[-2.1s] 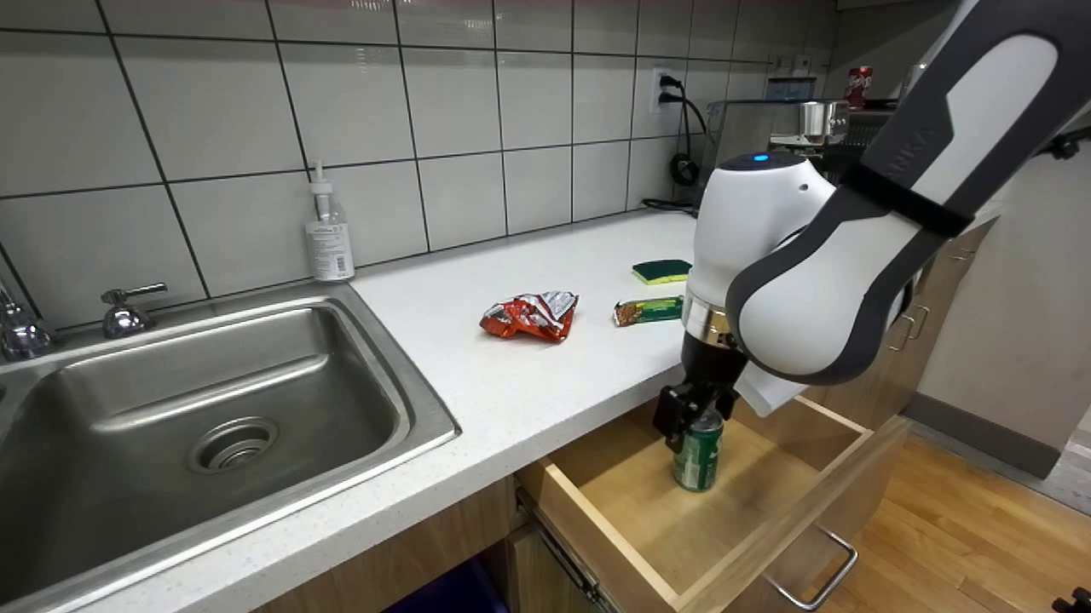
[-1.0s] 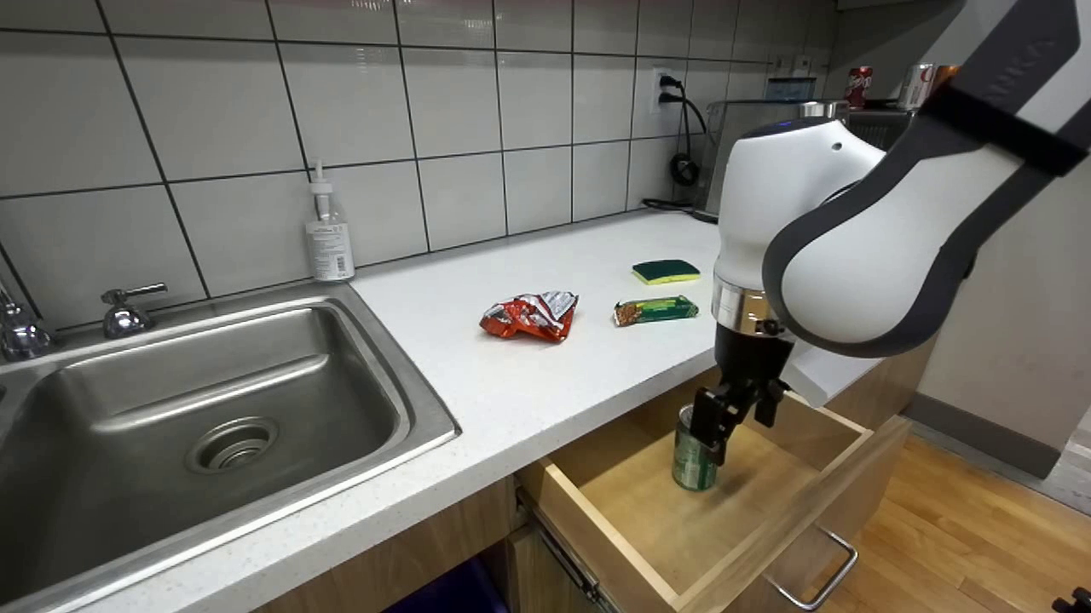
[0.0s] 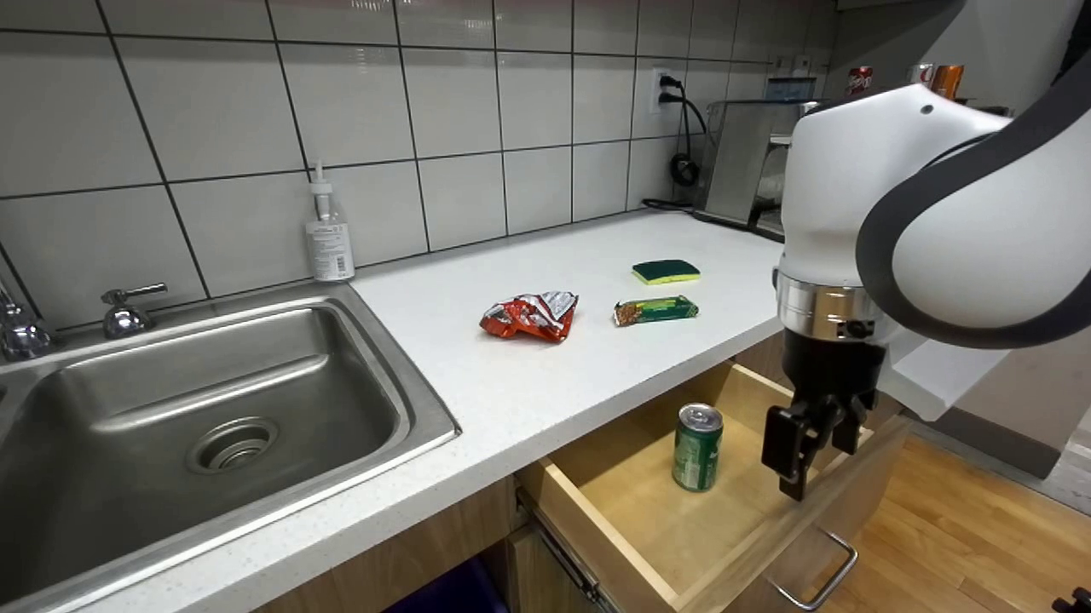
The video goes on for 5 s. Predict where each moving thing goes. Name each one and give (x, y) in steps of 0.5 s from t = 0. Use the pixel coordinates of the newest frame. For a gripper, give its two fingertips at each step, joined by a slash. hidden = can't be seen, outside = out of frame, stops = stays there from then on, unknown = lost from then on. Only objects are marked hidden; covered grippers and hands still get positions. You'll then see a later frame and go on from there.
gripper: (837, 449)/(794, 493) (852, 451)/(809, 497) (853, 453)/(809, 499) (854, 460)/(812, 508) (876, 473)/(835, 526) (895, 487)/(855, 543) (891, 494)/(852, 549) (871, 495)/(833, 551) (857, 491)/(819, 545) (850, 482)/(811, 534) (839, 472)/(799, 521)

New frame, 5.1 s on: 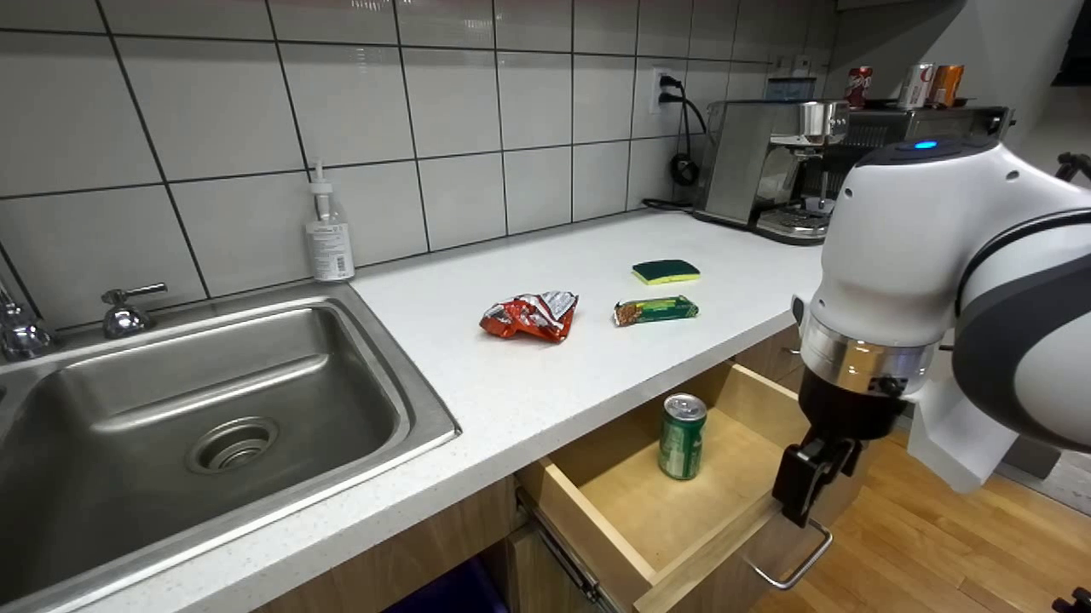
green soda can: (682, 436) (680, 435) (679, 434) (678, 434) (675, 432) (668, 427) (662, 422) (655, 417) stops
wooden drawer with metal handle: (685, 479) (683, 477) (680, 475) (680, 475) (676, 472) (668, 465) (660, 458) (652, 452) (643, 445) (636, 439) (630, 434)
gripper: (836, 470)/(796, 519) (832, 468)/(789, 515) (831, 471)/(787, 517) (831, 480)/(786, 525) (830, 481)/(782, 522) (820, 472)/(770, 510) (807, 460)/(758, 496) (797, 453)/(751, 490) (783, 439)/(739, 475) (773, 430)/(732, 466) (764, 422)/(725, 458)

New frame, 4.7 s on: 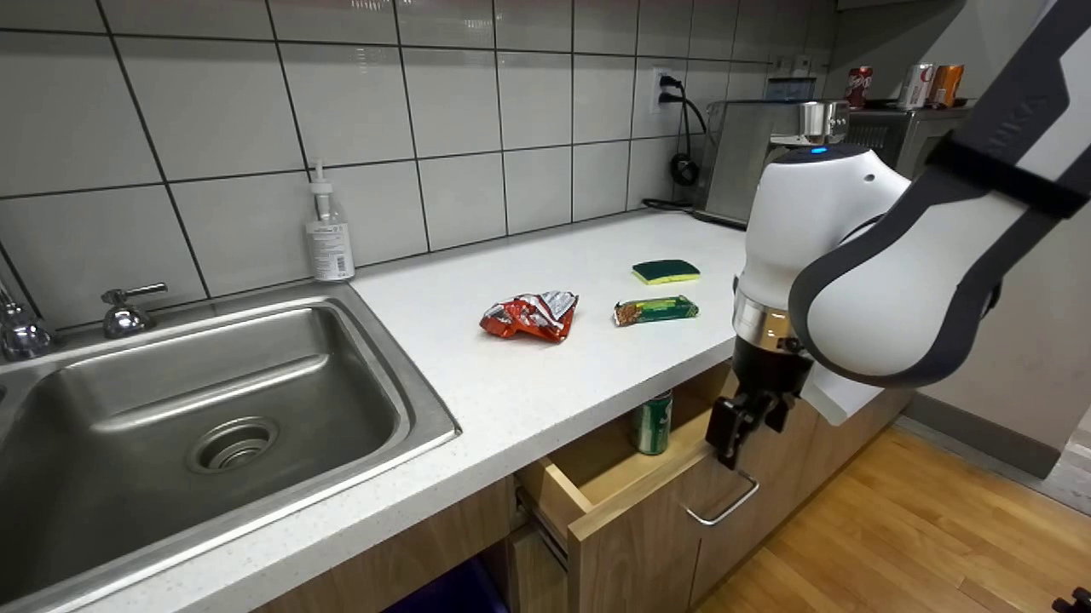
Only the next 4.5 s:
wooden drawer with metal handle: (634, 438) (628, 433) (620, 426) (615, 422) stops
gripper: (770, 427)/(730, 464) (762, 419)/(723, 456) (752, 411)/(714, 446) (744, 405)/(706, 439) (744, 407)/(706, 441) (765, 426)/(727, 463) (790, 426)/(753, 466) (786, 387)/(747, 423) (782, 350)/(740, 382) (780, 324)/(738, 354)

